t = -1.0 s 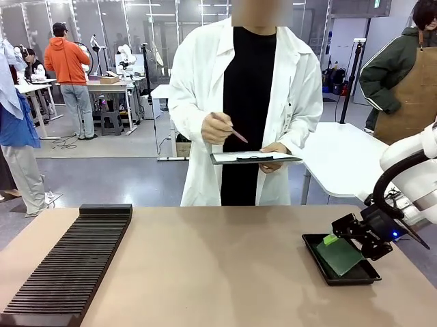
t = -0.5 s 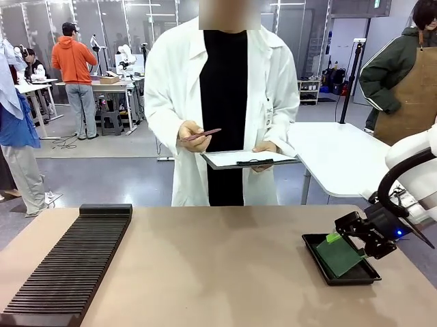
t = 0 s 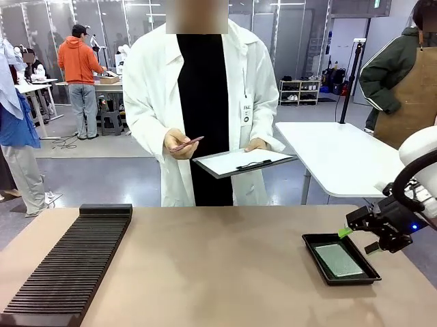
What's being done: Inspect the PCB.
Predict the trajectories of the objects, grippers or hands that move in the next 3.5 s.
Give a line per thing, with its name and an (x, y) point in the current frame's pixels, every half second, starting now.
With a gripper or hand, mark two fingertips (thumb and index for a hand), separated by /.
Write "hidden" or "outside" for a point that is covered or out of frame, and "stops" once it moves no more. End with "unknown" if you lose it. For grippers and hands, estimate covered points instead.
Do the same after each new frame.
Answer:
clipboard with white paper: (243, 162) (229, 164) (213, 159) (219, 153) (231, 153) (239, 154) (242, 156) (246, 156)
pink pen: (186, 144) (183, 144) (197, 145) (215, 148) (227, 149) (236, 151) (240, 153) (243, 153)
hand on the left: (188, 140)/(197, 143) (186, 141)/(191, 146) (205, 143)/(195, 151) (217, 148)/(209, 152) (212, 147)/(210, 157) (209, 147)/(209, 160) stops
hand on the right: (246, 150)/(244, 163) (237, 151)/(236, 165) (230, 148)/(231, 162) (236, 146)/(236, 156) (244, 146)/(242, 159) (249, 148)/(247, 161) (252, 149)/(250, 164) (254, 149)/(252, 165)
robot's right gripper: (365, 251)/(340, 234) (366, 250)/(341, 233) (366, 251)/(341, 233) (366, 251)/(341, 233) (386, 231)/(372, 203) outside outside outside

